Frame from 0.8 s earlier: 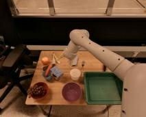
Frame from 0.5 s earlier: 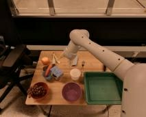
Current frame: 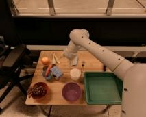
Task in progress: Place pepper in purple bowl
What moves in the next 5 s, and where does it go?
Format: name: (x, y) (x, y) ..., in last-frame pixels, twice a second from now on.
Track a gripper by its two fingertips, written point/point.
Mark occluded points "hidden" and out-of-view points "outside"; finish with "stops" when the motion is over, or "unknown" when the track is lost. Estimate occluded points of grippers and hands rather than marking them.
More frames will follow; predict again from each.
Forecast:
robot's right gripper: (70, 68)/(59, 61) (70, 68)/(59, 61) (70, 68)/(59, 61) (70, 67)/(59, 60) (62, 65)/(50, 59) (56, 64)/(44, 59) (56, 64)/(44, 59) (54, 65)/(42, 61) (53, 66)/(41, 63) (53, 67)/(41, 63) (50, 67)/(43, 66)

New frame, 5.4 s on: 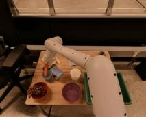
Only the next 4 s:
long red-orange pepper: (46, 70) (46, 66) (48, 66) (54, 71) (56, 73) (61, 78) (70, 85) (74, 88) (75, 88)
robot's right gripper: (48, 67)/(47, 67) (48, 62)/(47, 62) (52, 60)/(51, 59) (58, 66)/(57, 65) (57, 66)/(57, 65) (64, 71)/(63, 71) (73, 81)/(72, 80) (82, 86)/(74, 78) (84, 86)/(74, 77)

